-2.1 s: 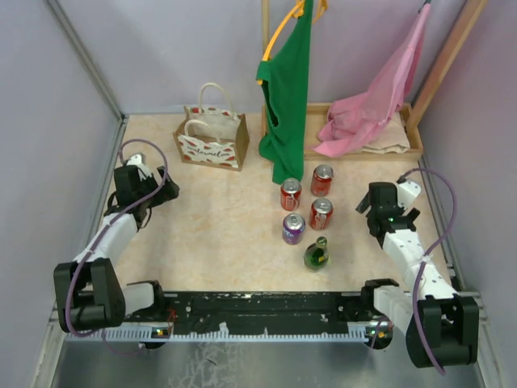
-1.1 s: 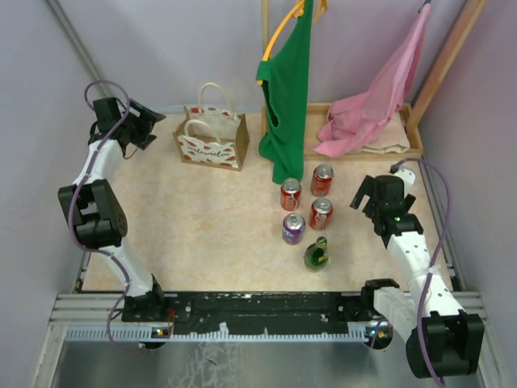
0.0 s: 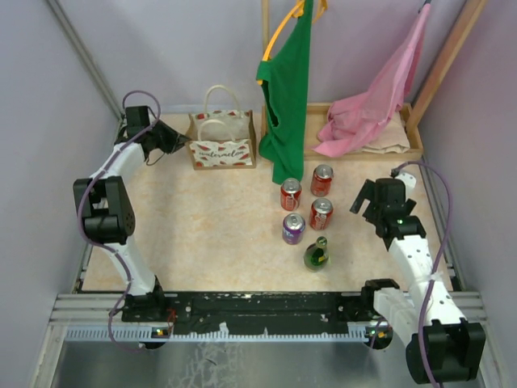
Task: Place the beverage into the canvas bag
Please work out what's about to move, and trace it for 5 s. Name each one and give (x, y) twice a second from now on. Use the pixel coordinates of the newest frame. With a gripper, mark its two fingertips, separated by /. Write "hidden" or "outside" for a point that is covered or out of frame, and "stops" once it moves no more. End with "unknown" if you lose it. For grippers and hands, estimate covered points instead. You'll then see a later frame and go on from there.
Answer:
canvas bag with watermelon print: (222, 140) (223, 141) (215, 153) (207, 146) (220, 183) (232, 219) (241, 217) (247, 214) stops
robot's left gripper: (190, 140)/(190, 140) (191, 148)/(191, 148) (183, 168)/(183, 168) (174, 151)/(174, 151) (180, 176)/(180, 176) (206, 187)/(206, 187) (219, 182)/(219, 182) (227, 182)/(227, 182) (224, 184)/(224, 184) (227, 170)/(227, 182) (219, 154)/(228, 167)
robot's right gripper: (360, 205)/(388, 218) (366, 190)/(396, 203) (365, 187)/(396, 199) (363, 186)/(394, 197) (359, 182)/(390, 191) (358, 182)/(389, 191) (357, 185)/(389, 193) (353, 190)/(384, 198) (351, 190)/(382, 198) (348, 191)/(378, 198) (346, 191)/(376, 198)

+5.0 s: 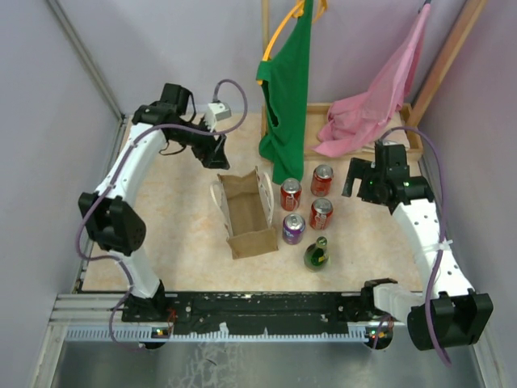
robot's left gripper: (220, 152)/(229, 166) (216, 179)/(230, 180) (227, 190)/(229, 190) (224, 186)/(237, 189) (224, 166)/(240, 170) (225, 166)/(240, 170) (226, 170)/(241, 173) stops
robot's right gripper: (346, 191)/(376, 198) (345, 193)/(376, 200) (346, 194)/(377, 202) (343, 191)/(374, 198) (331, 164)/(359, 168) (318, 175)/(346, 177) (312, 166)/(337, 166) (317, 170)/(340, 169) (315, 175)/(339, 173) (317, 176)/(335, 175) (315, 176)/(334, 175)

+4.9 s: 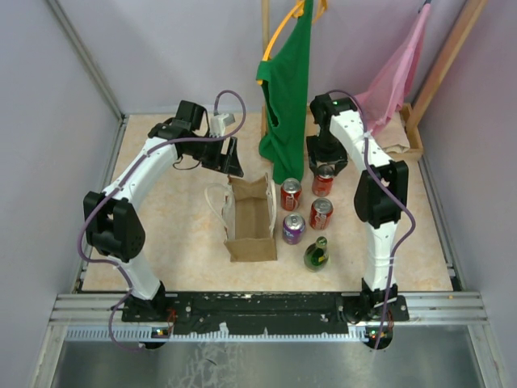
red soda can: (323, 180) (322, 180) (322, 180) (322, 178) (321, 175) (321, 169) (309, 152) (286, 144) (257, 161) (244, 181) (246, 190)
robot's left gripper: (227, 170)/(242, 174) (227, 170)/(242, 174) (228, 170)/(242, 174) (228, 170)/(242, 174) (228, 171)/(242, 175) (229, 172)/(242, 176) (229, 172)/(243, 176) (227, 162)/(242, 165) (207, 150)/(221, 150) (202, 155)/(217, 154) (202, 158)/(217, 156)
robot's right gripper: (316, 176)/(334, 175) (318, 176)/(332, 175) (311, 180)/(339, 177) (313, 181)/(337, 179) (316, 180)/(334, 179) (314, 167)/(333, 166) (305, 154)/(325, 153) (280, 141)/(300, 139) (253, 158)/(272, 154) (237, 180)/(257, 173) (240, 189)/(259, 181)

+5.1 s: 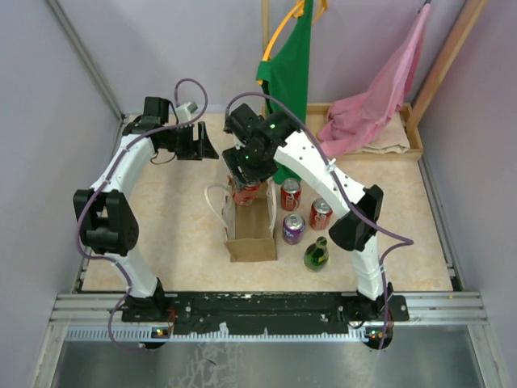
red soda can: (246, 191) (247, 196) (247, 198) (248, 199) (249, 199) (250, 201) (252, 204) (250, 203) stops
robot's left gripper: (202, 158)/(217, 156) (202, 158)/(217, 156) (205, 159)/(218, 158) (212, 177)/(223, 178) (219, 187)/(228, 189) (222, 192)/(228, 193) (225, 193)/(226, 193) (226, 192)/(228, 192) stops
robot's right gripper: (241, 190)/(259, 181) (242, 198)/(259, 189) (240, 199)/(258, 190) (242, 199)/(259, 190) (242, 199)/(259, 190) (243, 200)/(260, 192) (246, 205)/(263, 196) (242, 205)/(259, 195) (243, 204)/(259, 194) stops

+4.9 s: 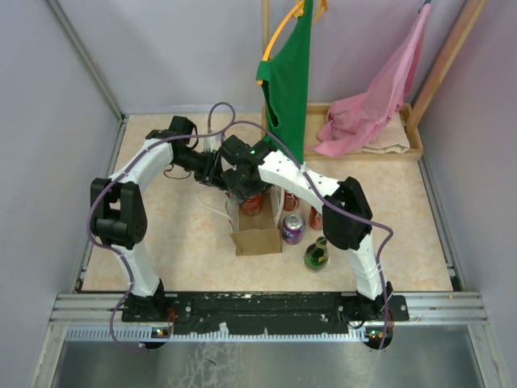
red cola can: (291, 195) (291, 195) (291, 195) (291, 195) (291, 195) (291, 195) (291, 195) (291, 195) (291, 195) (292, 172) (288, 145)
robot's right gripper: (242, 202)/(261, 191) (240, 201)/(261, 189) (233, 178)/(256, 166) (249, 144)/(276, 136) (293, 158)/(320, 155) (285, 176)/(311, 174) (282, 189)/(306, 187) (282, 192)/(304, 190) (284, 194)/(302, 193) (287, 171)/(306, 169) (281, 138)/(301, 137)

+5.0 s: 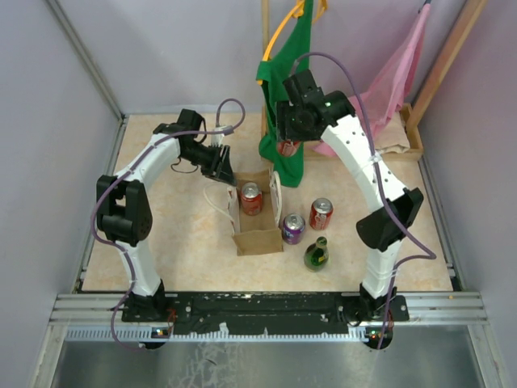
red cola can: (289, 144) (262, 157) (250, 178) (264, 199) (266, 201) (267, 204) (267, 208) (268, 211) stops
robot's right gripper: (282, 139)/(302, 138) (257, 141)/(277, 139) (246, 178)/(265, 173) (257, 195)/(276, 190) (259, 200)/(277, 194) (259, 201)/(277, 195) (260, 208)/(277, 201) (260, 210)/(277, 203) (259, 213)/(275, 206) (259, 213)/(276, 206) (258, 212)/(279, 202)

